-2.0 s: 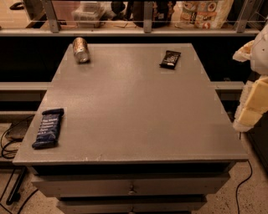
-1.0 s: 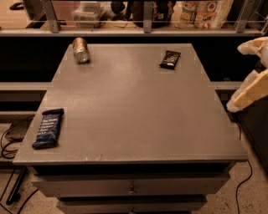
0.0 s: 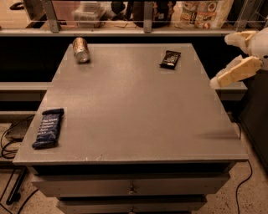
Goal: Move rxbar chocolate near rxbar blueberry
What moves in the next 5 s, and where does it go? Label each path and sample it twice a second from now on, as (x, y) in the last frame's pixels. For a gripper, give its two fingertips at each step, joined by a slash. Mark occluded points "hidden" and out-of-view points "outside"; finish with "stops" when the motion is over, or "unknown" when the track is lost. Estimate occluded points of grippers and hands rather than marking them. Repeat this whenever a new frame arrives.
robot gripper: (213, 84)/(227, 40) (202, 79)/(219, 40) (190, 74)/(211, 40) (180, 70)/(204, 40) (176, 68)/(200, 41) (172, 68)/(198, 44) (168, 68)/(196, 46) (163, 67)/(189, 49) (160, 66)/(185, 50) (158, 67)/(182, 51) (155, 67)/(179, 53)

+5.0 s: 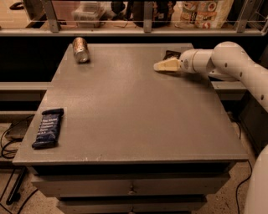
black chocolate RXBAR: (170, 59) (170, 59) (169, 59) (169, 58) (169, 58) (169, 58) (169, 58) (162, 52) (157, 50) (151, 51) (140, 57)
robot gripper: (155, 67)/(179, 53) (157, 64)/(172, 54) (160, 61)/(165, 55) (161, 61)/(163, 56) (161, 61)/(163, 56) (161, 61)/(163, 56) (161, 61)/(163, 56) (155, 55)/(158, 49) (151, 53)/(153, 47) (145, 54)/(147, 48) (136, 57)/(138, 52)

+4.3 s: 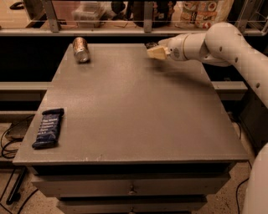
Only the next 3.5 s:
black chocolate RXBAR: (155, 49) (144, 55) (133, 60) (126, 64) (124, 64) (109, 74) (93, 83) (81, 96)
robot gripper: (149, 53)/(151, 47) (139, 56)/(141, 51) (129, 59)/(131, 55) (122, 61)/(124, 57) (121, 61)/(123, 58) (106, 70)/(107, 66) (90, 79)/(91, 75) (80, 96)/(80, 90)

